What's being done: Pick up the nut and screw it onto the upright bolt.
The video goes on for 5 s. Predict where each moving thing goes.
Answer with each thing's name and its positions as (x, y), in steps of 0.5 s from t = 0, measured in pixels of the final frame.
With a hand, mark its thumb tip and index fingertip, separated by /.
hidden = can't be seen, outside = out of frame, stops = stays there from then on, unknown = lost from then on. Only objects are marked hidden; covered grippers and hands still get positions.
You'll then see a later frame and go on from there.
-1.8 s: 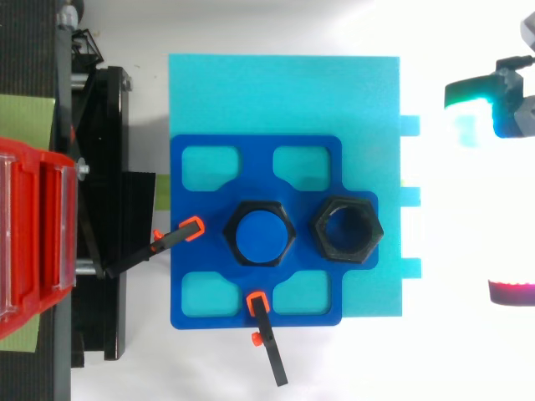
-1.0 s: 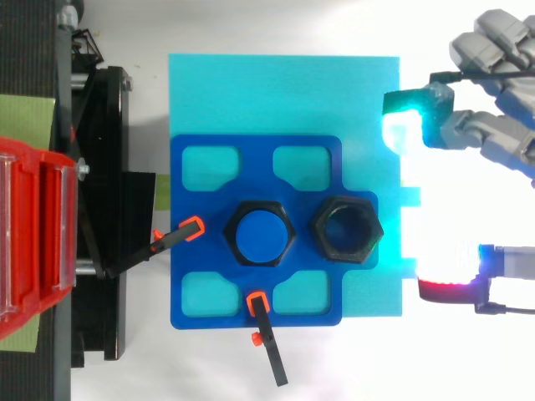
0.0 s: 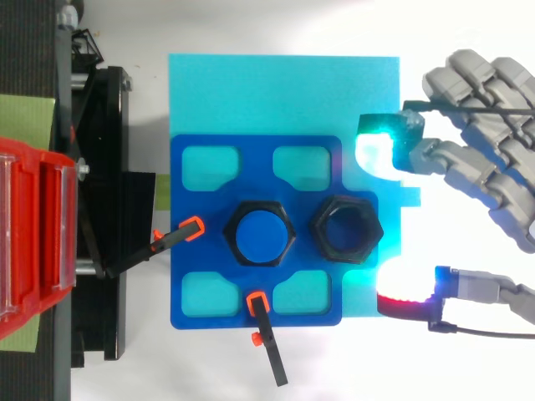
black hex nut: (347, 229) (347, 229) (347, 229) (347, 229) (347, 229) (347, 230) (346, 232) (347, 229) (345, 221) (341, 220) (338, 232)
five-fingered robot hand: (395, 272)/(371, 165) (389, 275)/(366, 170) (384, 278)/(360, 175) (370, 277)/(348, 181) (367, 277)/(343, 181) (364, 276)/(342, 182) (360, 278)/(339, 186) (356, 275)/(340, 185) (353, 269)/(341, 175) (350, 271)/(337, 171) (353, 288)/(327, 175)

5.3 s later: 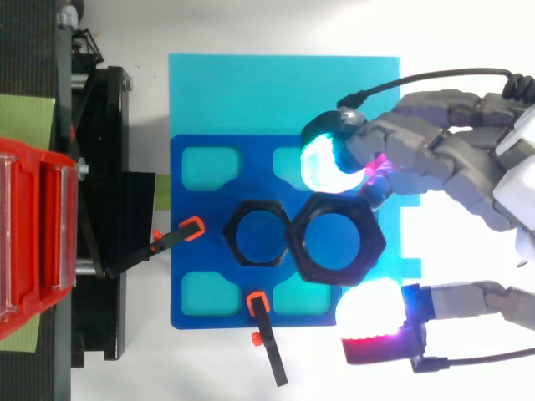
black hex nut: (336, 239) (297, 259) (270, 250) (263, 241) (262, 234) (261, 235) (261, 237) stops
five-fingered robot hand: (355, 299)/(321, 178) (325, 318)/(277, 194) (297, 302)/(248, 193) (289, 291)/(241, 186) (287, 282)/(241, 180) (286, 283)/(240, 182) (287, 284)/(239, 184) (287, 284)/(237, 186) (285, 285)/(236, 187) (285, 284)/(235, 188) (287, 289)/(233, 191)

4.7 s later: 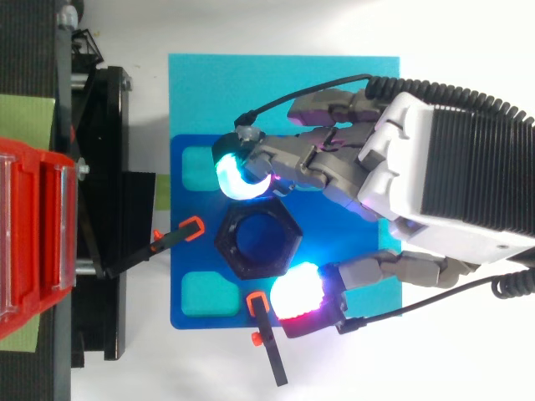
five-fingered robot hand: (285, 283)/(236, 188) (288, 292)/(231, 193) (286, 307)/(213, 194) (286, 307)/(218, 195) (285, 306)/(223, 196) (287, 302)/(230, 195) (312, 289)/(278, 203) (330, 281)/(307, 206) (320, 295)/(260, 189) (306, 314)/(212, 183) (312, 309)/(226, 188)

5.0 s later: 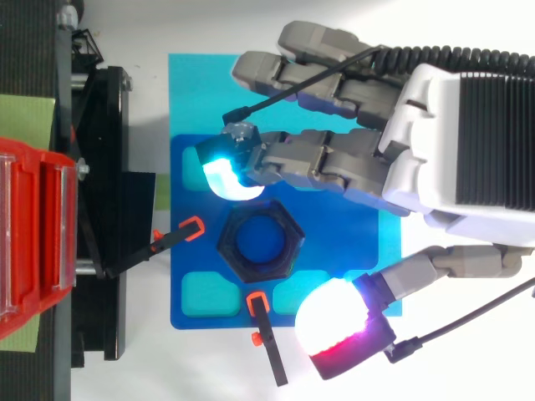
five-fingered robot hand: (313, 309)/(227, 189) (305, 325)/(211, 198) (300, 330)/(210, 209) (295, 336)/(209, 220) (300, 317)/(231, 205) (319, 284)/(286, 197) (340, 261)/(317, 178) (309, 292)/(222, 191) (284, 324)/(184, 229) (283, 333)/(189, 240) (280, 331)/(193, 243)

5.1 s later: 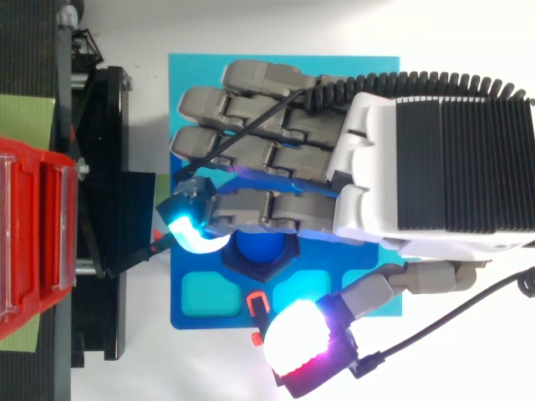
five-fingered robot hand: (279, 331)/(194, 243) (285, 324)/(198, 237) (289, 310)/(215, 220) (291, 293)/(245, 204) (300, 268)/(281, 190) (306, 251)/(269, 165) (299, 265)/(203, 154) (290, 290)/(193, 191) (297, 288)/(215, 191) (303, 286)/(237, 191) (305, 285)/(259, 194)

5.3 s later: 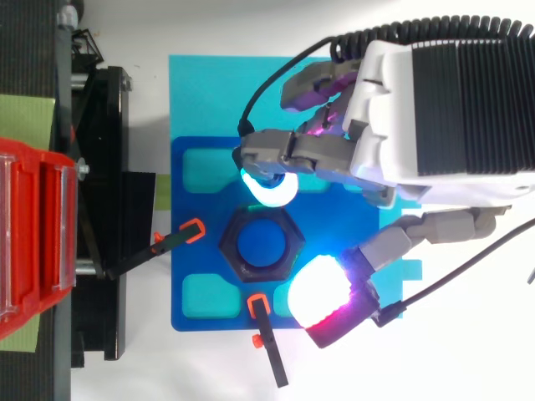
five-fingered robot hand: (303, 284)/(273, 197) (306, 277)/(275, 199) (302, 277)/(214, 171) (298, 291)/(199, 195) (302, 288)/(206, 210) (307, 283)/(233, 200) (308, 277)/(257, 194) (308, 266)/(280, 196) (312, 259)/(260, 180) (318, 256)/(227, 157) (303, 282)/(191, 200)

